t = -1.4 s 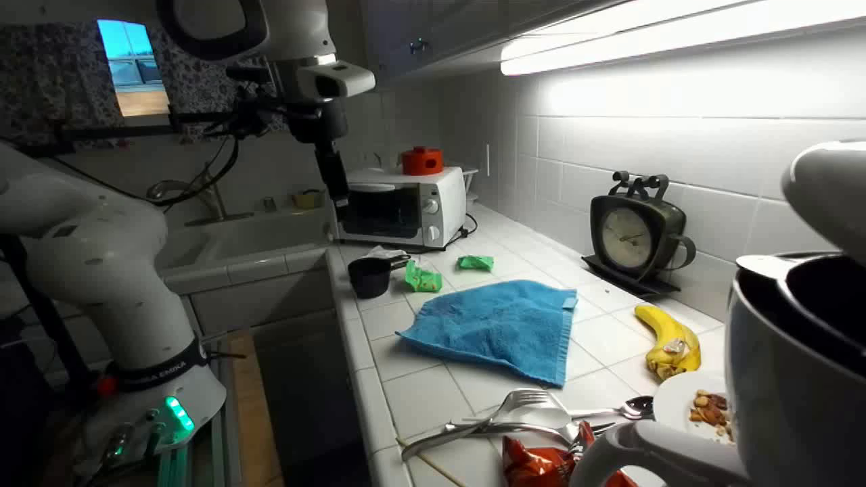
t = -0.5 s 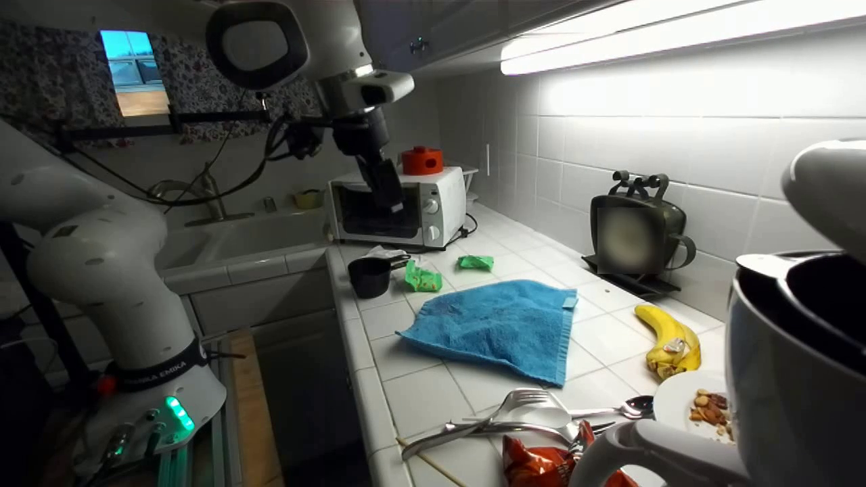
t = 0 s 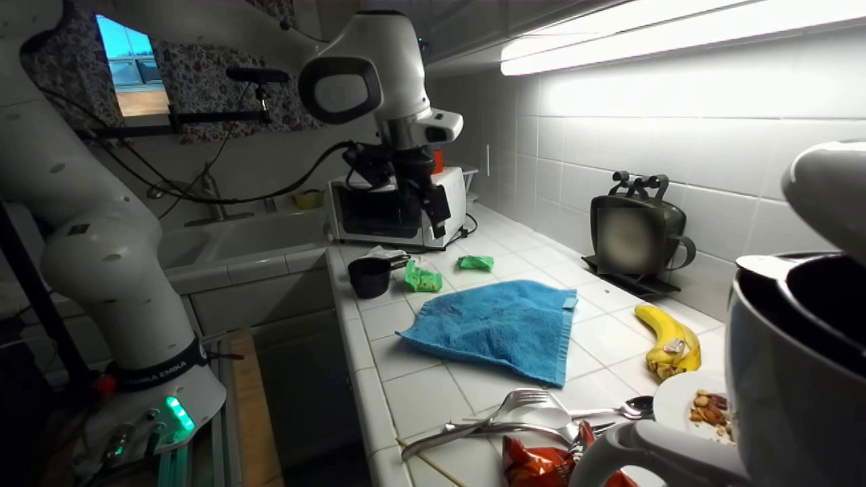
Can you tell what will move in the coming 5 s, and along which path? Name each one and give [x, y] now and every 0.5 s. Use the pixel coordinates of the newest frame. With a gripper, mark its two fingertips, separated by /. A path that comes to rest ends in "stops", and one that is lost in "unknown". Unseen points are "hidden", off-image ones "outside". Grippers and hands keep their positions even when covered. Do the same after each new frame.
large green snack packet: [422, 279] [422, 279] [422, 279] [422, 279] [422, 279] [420, 280] [426, 278] [448, 257] [459, 259] [459, 300] [459, 310]
gripper: [440, 236]/[418, 219] [439, 259]/[421, 239] [433, 270]/[425, 249] [425, 277]/[419, 255] [419, 283]/[415, 261] [415, 284]/[414, 273] [420, 276]/[420, 275] [442, 256]/[442, 255] [455, 254]/[455, 254] [450, 280]/[448, 274] [469, 269]/[457, 253]

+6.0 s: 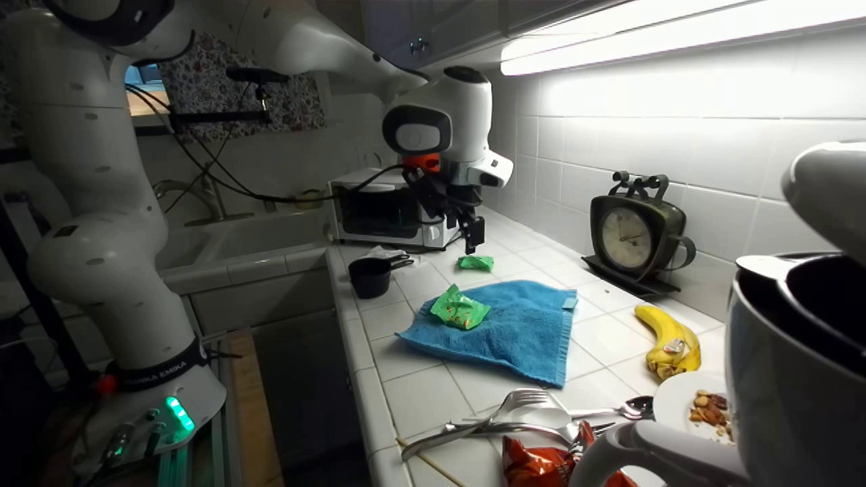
small green snack packet: [475, 264] [475, 264] [475, 264] [475, 264] [478, 264] [484, 265] [496, 264] [497, 285] [503, 307] stops
gripper: [469, 253]/[452, 230] [479, 261]/[464, 238] [478, 270]/[467, 245] [478, 271]/[471, 255] [479, 263]/[478, 261] [489, 260]/[488, 258] [499, 258]/[498, 256] [498, 280]/[496, 279] [505, 297]/[497, 286] [510, 313]/[490, 289] [487, 332]/[471, 302]

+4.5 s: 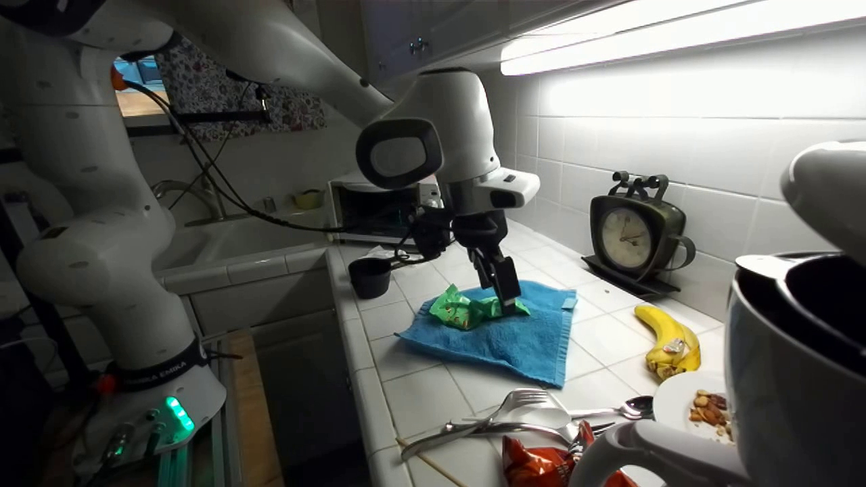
small green snack packet: [503, 307] [503, 307] [503, 307] [503, 307] [503, 307] [503, 307] [504, 307] [506, 307] [509, 305] [518, 301] [534, 295]
blue towel: [495, 327] [495, 327] [495, 327] [495, 327] [495, 327] [497, 327] [504, 328] [511, 328] [518, 325] [527, 318] [542, 311]
gripper: [509, 315]/[489, 289] [484, 332]/[468, 302] [434, 334]/[424, 301] [410, 343]/[399, 310] [400, 350]/[390, 328] [398, 348]/[396, 343] [408, 341]/[406, 339] [440, 317]/[439, 315] [476, 292]/[474, 291] [501, 275]/[499, 274] [525, 269]/[524, 268]

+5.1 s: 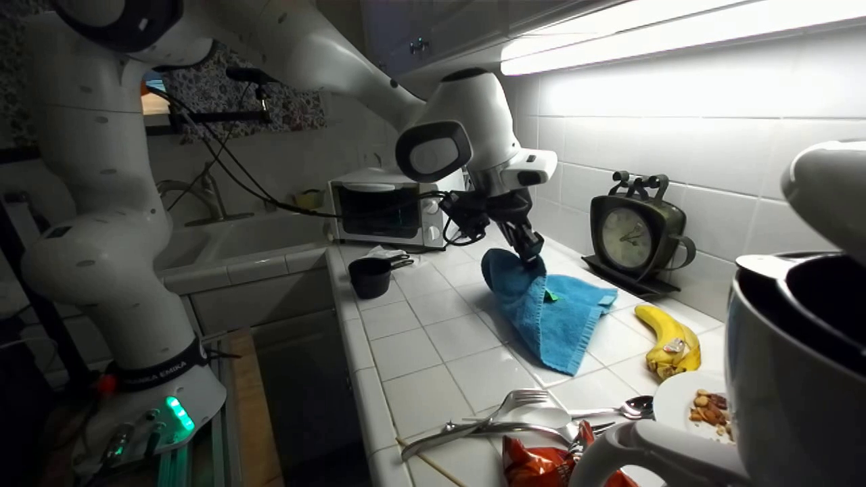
small green snack packet: [539, 294] [552, 293] stops
gripper: [531, 269]/[530, 268] [539, 285]/[534, 281] [553, 286]/[537, 270] [562, 271]/[545, 245] [560, 313]/[557, 278] [547, 347]/[548, 309] [554, 358]/[543, 321] [563, 369]/[550, 332] [572, 364]/[562, 338] [567, 338]/[565, 333] [556, 304]/[554, 302]

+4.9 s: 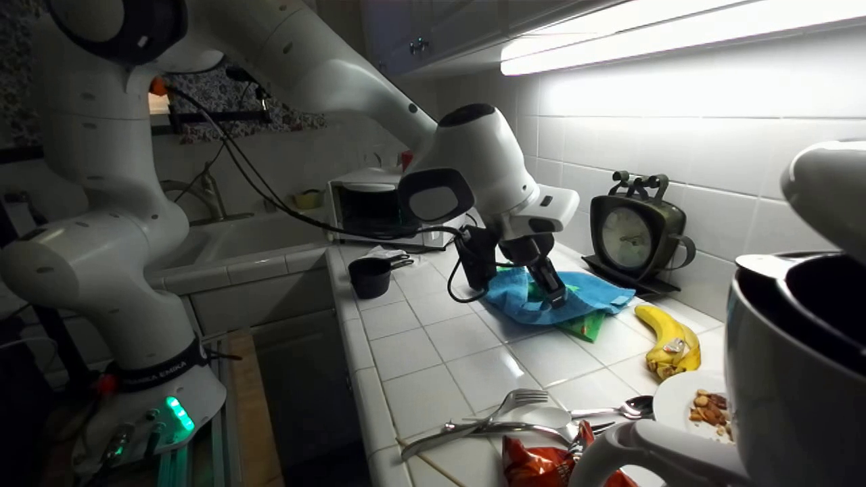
large green snack packet: [578, 321] [564, 325] [560, 337] [542, 351] stops
small green snack packet: [556, 291] [544, 293] [528, 302] [516, 312] hidden hidden hidden hidden hidden hidden hidden
blue towel: [555, 296] [550, 296] [537, 310] [522, 319] [521, 317] [518, 308] stops
gripper: [559, 307]/[557, 305] [524, 302]/[523, 300] [486, 312]/[484, 310] [463, 311]/[461, 310] [478, 289]/[476, 289] [493, 272]/[491, 271] [494, 281]/[492, 280] [503, 291]/[492, 280] [520, 262]/[501, 240] [502, 279]/[489, 256] [479, 297]/[469, 274]

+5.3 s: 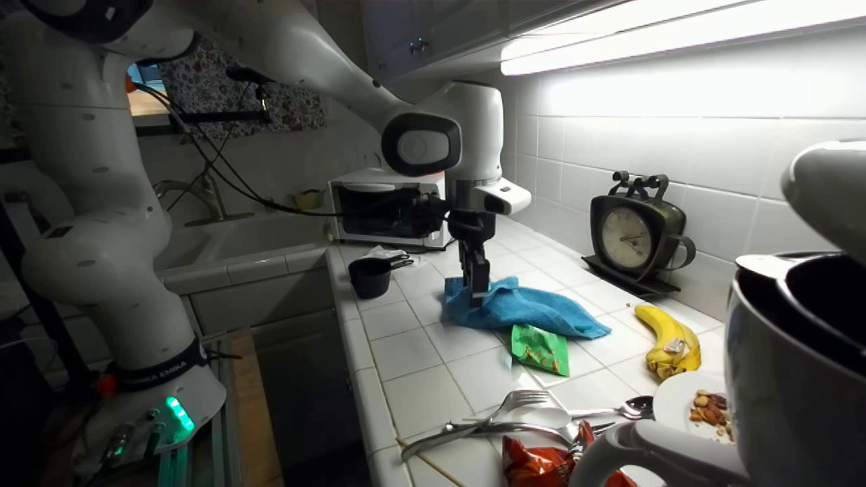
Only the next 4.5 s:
gripper: [476, 307]/[469, 289] [489, 294]/[486, 290] [484, 271]/[483, 270] [478, 281]/[475, 277] [503, 267]/[491, 251] [527, 258]/[506, 239] [542, 293]/[511, 273] [561, 319]/[523, 298] [580, 334]/[543, 308] [582, 338]/[554, 306]

